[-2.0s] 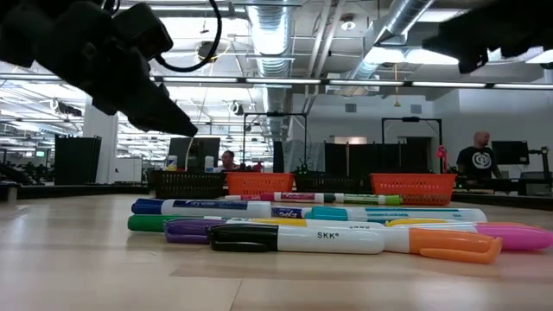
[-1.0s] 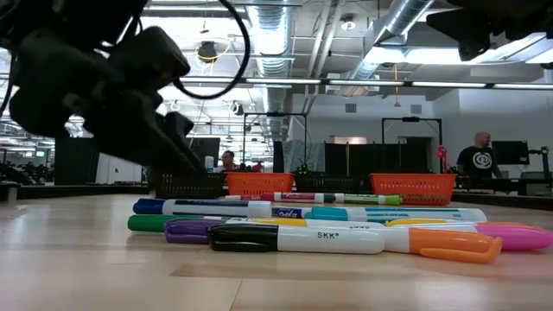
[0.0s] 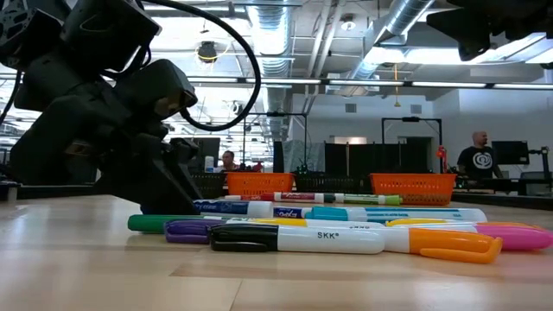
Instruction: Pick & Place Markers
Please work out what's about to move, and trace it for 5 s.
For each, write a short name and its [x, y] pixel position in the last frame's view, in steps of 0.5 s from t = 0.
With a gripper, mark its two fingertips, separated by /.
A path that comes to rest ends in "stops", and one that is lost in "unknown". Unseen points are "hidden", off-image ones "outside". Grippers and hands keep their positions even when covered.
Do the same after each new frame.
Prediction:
blue Expo marker: [206, 209] [213, 170] [220, 131] [226, 92] [226, 92] [227, 88] [222, 67] [208, 93] [199, 124] [190, 140] hidden
robot's left gripper: [199, 223]/[191, 226] [200, 217]/[192, 221] [232, 113]/[231, 111] [225, 99]/[226, 96] [226, 98]/[226, 95] [226, 93]/[227, 91] [226, 66]/[228, 62] [204, 99]/[208, 98] [188, 128]/[192, 128] [171, 149]/[175, 150] [178, 149]/[182, 150]
robot's right gripper: [445, 0]/[428, 19] [444, 1]/[428, 19] outside/[421, 4] outside/[418, 8] outside/[417, 12] outside/[416, 11] outside outside/[390, 7] [390, 5]/[389, 19] [380, 18]/[380, 31] [376, 3]/[376, 15]

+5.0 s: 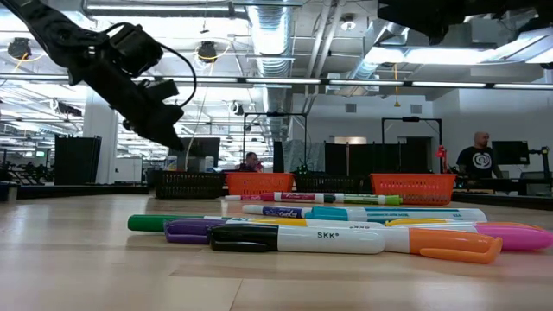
robot's left gripper: [178, 149]/[182, 150] [184, 154]/[189, 155] [201, 142]/[204, 143] [225, 115]/[225, 115] [241, 151]/[241, 153] [231, 166]/[229, 169] [231, 166]/[231, 169] [236, 117]/[237, 117] [233, 113]/[233, 113] stops
robot's right gripper: [376, 3]/[376, 15] [370, 12]/[371, 20] [367, 16]/[370, 23] outside/[369, 9] [354, 50]/[354, 56] [306, 133]/[308, 133] [305, 178]/[305, 176] [304, 191]/[303, 188] [312, 199]/[311, 196] [312, 209]/[311, 207] [312, 197]/[311, 197]

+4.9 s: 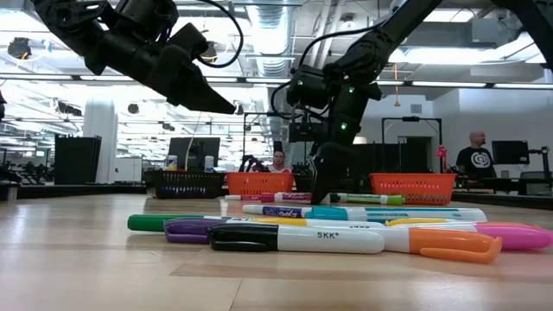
magenta Expo marker: [295, 198] [280, 157] [273, 138] [256, 98] [242, 74] [239, 72] [244, 62] [247, 59] [245, 51] [250, 30] [250, 12]
robot's left gripper: [234, 112]/[233, 111] [239, 122]/[238, 122] [252, 113]/[250, 114] [253, 111]/[250, 113] [260, 83]/[255, 83] [265, 63]/[259, 61] [264, 60]/[261, 59] [266, 63]/[261, 62] [265, 58]/[261, 56] [266, 38]/[262, 34] outside
robot's right gripper: [313, 204]/[312, 204] [298, 163]/[297, 163] [297, 149]/[295, 149] [280, 111]/[278, 111] [262, 97]/[261, 97] [255, 92]/[254, 92] [258, 74]/[257, 74] [262, 70]/[261, 71] [262, 66]/[261, 66] [267, 46]/[266, 46] [256, 22]/[255, 23]

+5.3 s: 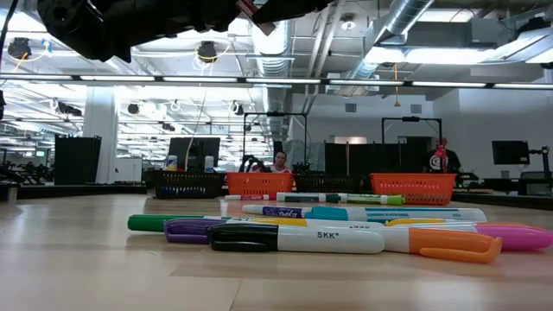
magenta Expo marker: [245, 5] [252, 4] [259, 4] [250, 26] hidden hidden hidden hidden hidden hidden hidden
robot's left gripper: outside outside outside [265, 15]/[265, 14] [222, 80]/[226, 83] [170, 84]/[174, 89] [172, 108]/[175, 114] [207, 139]/[211, 142] [185, 167]/[188, 169] [182, 170]/[185, 172] [172, 169]/[175, 171]
robot's right gripper: [255, 23]/[255, 23] [263, 10]/[262, 10] [262, 13]/[261, 15] [298, 1]/[297, 6] [332, 55]/[334, 59] [315, 61]/[317, 66] [304, 73]/[307, 78] [295, 88]/[297, 93] stops

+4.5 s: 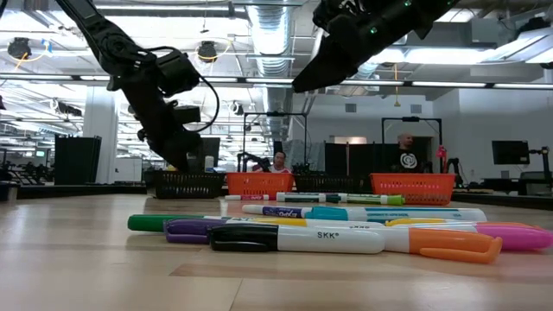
robot's left gripper: [182, 170]/[185, 172] [172, 169]/[175, 171] [164, 168]/[170, 174] [181, 118]/[191, 122] [169, 129]/[173, 128] [132, 174]/[133, 180] [133, 177]/[135, 183] [145, 162]/[147, 167] [170, 146]/[174, 153] [210, 124]/[215, 128] [233, 114]/[237, 110]
robot's right gripper: [293, 87]/[294, 92] [293, 88]/[294, 92] [293, 88]/[294, 92] [291, 84]/[292, 88] [293, 86]/[293, 91] [294, 86]/[294, 91] [295, 88]/[295, 92] [295, 87]/[295, 92] [295, 88]/[295, 92] [308, 106]/[307, 112] [328, 104]/[322, 113]

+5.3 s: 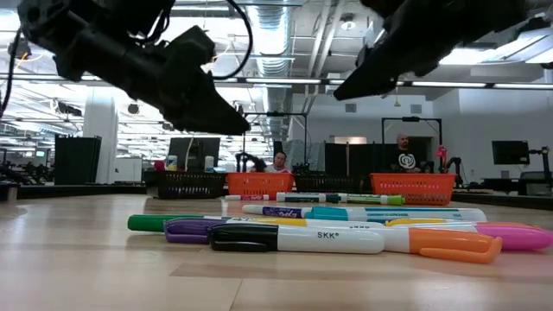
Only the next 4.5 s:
teal Expo marker: [396, 217] [396, 217] [396, 217] [396, 217] [396, 217] [397, 217] [394, 213] [330, 57] [300, 20] [281, 22]
robot's left gripper: [244, 133]/[249, 129] [250, 127]/[251, 117] [243, 116]/[240, 102] [241, 115]/[238, 100] [240, 114]/[237, 99] [241, 113]/[237, 97] [241, 111]/[236, 98] [261, 78]/[255, 70] [291, 27]/[287, 18] [299, 12]/[299, 6]
robot's right gripper: [352, 82]/[336, 97] [362, 76]/[348, 97] [454, 100]/[402, 124] [423, 192]/[392, 190] [434, 204]/[410, 201] [446, 238]/[428, 232] [424, 221]/[416, 218] [361, 78]/[357, 80] [326, 49]/[324, 50] [303, 47]/[302, 48]

